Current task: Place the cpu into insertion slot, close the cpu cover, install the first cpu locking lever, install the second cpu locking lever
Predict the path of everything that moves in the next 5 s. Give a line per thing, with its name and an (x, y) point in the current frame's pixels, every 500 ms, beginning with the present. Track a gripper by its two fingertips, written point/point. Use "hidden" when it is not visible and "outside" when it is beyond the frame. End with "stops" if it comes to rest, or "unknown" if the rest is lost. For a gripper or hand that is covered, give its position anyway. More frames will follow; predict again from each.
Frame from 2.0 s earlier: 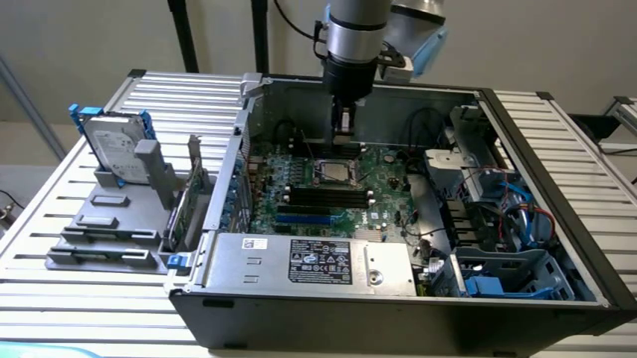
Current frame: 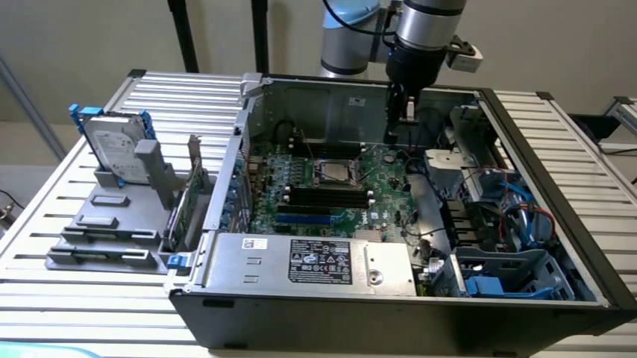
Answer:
metal cpu socket cover: (367, 172) (367, 172) (367, 172) (367, 172) (367, 172) (365, 170) (363, 168) (358, 165) (350, 163) (341, 165) (336, 170)
gripper: (390, 144)/(390, 144) (396, 147)/(396, 147) (395, 151)/(394, 151) (392, 155)/(392, 155) (388, 159)/(388, 159) (384, 160)/(384, 160) (380, 159)/(380, 158) (374, 158)/(374, 158) (364, 158)/(364, 158) (359, 159)/(359, 159) (357, 159)/(357, 158)

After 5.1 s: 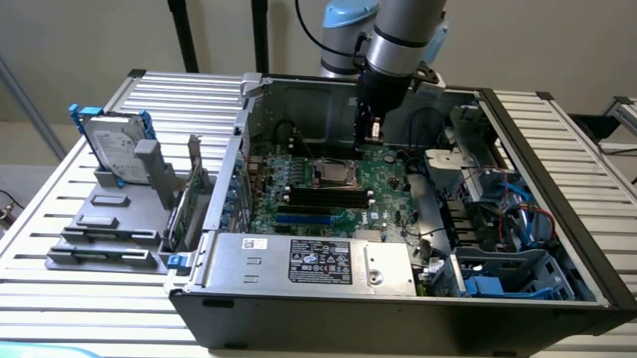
gripper: (356, 159)/(356, 158) (348, 158)/(348, 158) (341, 157)/(341, 157) (334, 157)/(334, 157) (329, 161)/(329, 160) (319, 164)/(319, 163) (319, 164)/(319, 164) (317, 166)/(317, 165) (317, 168)/(317, 167) stops

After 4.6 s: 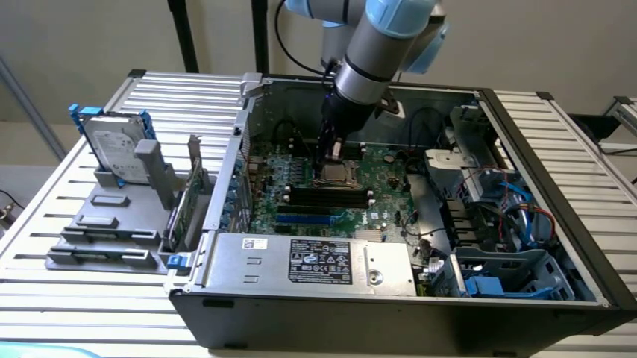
gripper: (316, 170)/(316, 170) (316, 171)/(316, 171) (316, 172)/(316, 172) (316, 171)/(316, 171) (315, 167)/(315, 167) (310, 167)/(310, 167) (306, 164)/(306, 164) stops

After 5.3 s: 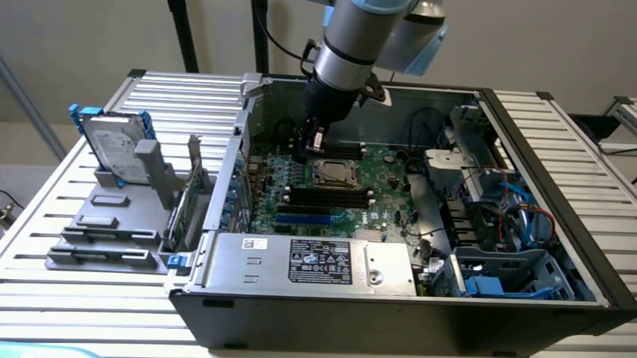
gripper: (300, 162)/(300, 162) (296, 160)/(296, 160) (293, 160)/(293, 159) (291, 158)/(291, 158) (292, 154)/(292, 153) (293, 152)/(293, 152) (294, 151)/(294, 151) (295, 150)/(295, 150) (293, 149)/(293, 148) stops

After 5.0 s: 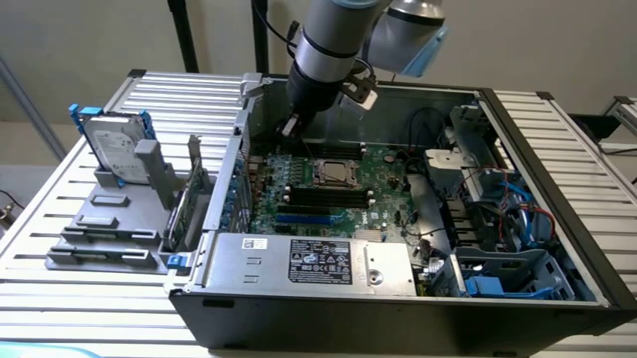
cpu locking lever: (308, 146) (308, 146) (308, 146) (308, 146) (308, 146) (308, 146) (308, 146) (308, 146) (311, 146) (317, 148) (325, 150)
gripper: (291, 146)/(291, 146) (287, 146)/(287, 145) (287, 147)/(287, 147) (288, 146)/(288, 146) (289, 143)/(290, 143) (291, 140)/(291, 140) (293, 139)/(293, 139) (294, 139)/(295, 139) (298, 139)/(298, 138) (305, 139)/(305, 139) (314, 139)/(314, 139)

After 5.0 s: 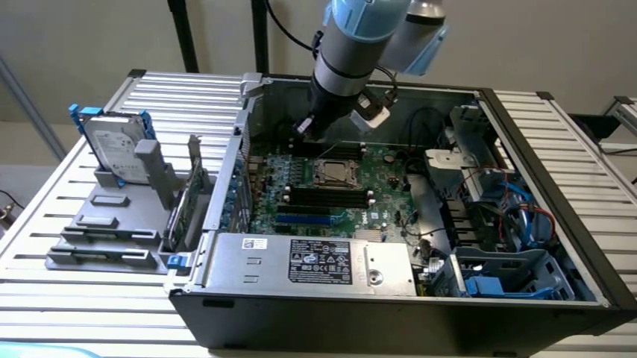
gripper: (314, 139)/(314, 139) (319, 140)/(319, 140) (319, 143)/(320, 143) (319, 145)/(319, 145) (318, 148)/(318, 148) (318, 152)/(318, 152) (318, 154)/(318, 154) stops

